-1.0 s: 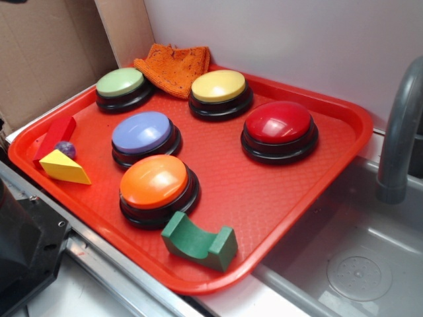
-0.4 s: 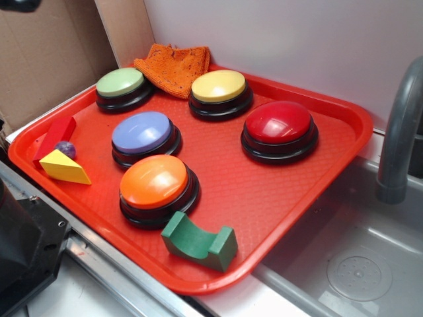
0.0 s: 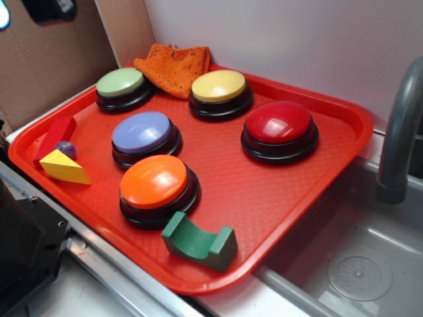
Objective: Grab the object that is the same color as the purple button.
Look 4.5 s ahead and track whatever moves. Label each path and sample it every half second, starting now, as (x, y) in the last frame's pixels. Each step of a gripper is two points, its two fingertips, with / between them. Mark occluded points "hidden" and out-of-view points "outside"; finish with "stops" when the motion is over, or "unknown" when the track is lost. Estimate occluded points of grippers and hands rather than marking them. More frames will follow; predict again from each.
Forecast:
small purple ball: (65, 151) (65, 151) (65, 151) (65, 151) (65, 151) (65, 150) (65, 149) (72, 108) (79, 66) (84, 33)
robot's right gripper: (8, 32)/(60, 25) (18, 74)/(75, 57) (30, 106)/(79, 87) (33, 131)/(78, 112) (41, 152)/(84, 131) (50, 165)/(91, 144) (58, 161)/(85, 147) (53, 154)/(80, 141) (61, 89)/(91, 80) (82, 36)/(109, 32)

